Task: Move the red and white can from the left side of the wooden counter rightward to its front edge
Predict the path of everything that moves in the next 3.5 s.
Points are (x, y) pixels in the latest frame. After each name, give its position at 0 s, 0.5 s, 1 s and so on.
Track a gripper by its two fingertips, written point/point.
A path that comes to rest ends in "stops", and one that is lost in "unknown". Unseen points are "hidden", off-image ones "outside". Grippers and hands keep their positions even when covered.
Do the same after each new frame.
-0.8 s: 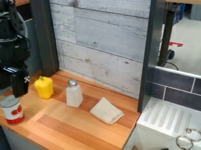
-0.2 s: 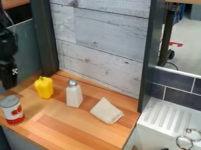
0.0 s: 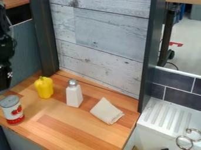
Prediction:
red and white tomato can: (13, 110) (13, 110) (13, 110) (13, 110) (18, 113) (33, 121) (48, 129) (59, 135)
black robot gripper: (4, 89)/(0, 80) (2, 96)/(0, 86) (0, 95)/(0, 86) (0, 99)/(0, 91) (6, 104)/(5, 96) (23, 111)/(17, 103) (39, 118)/(29, 110) (51, 123)/(39, 116)

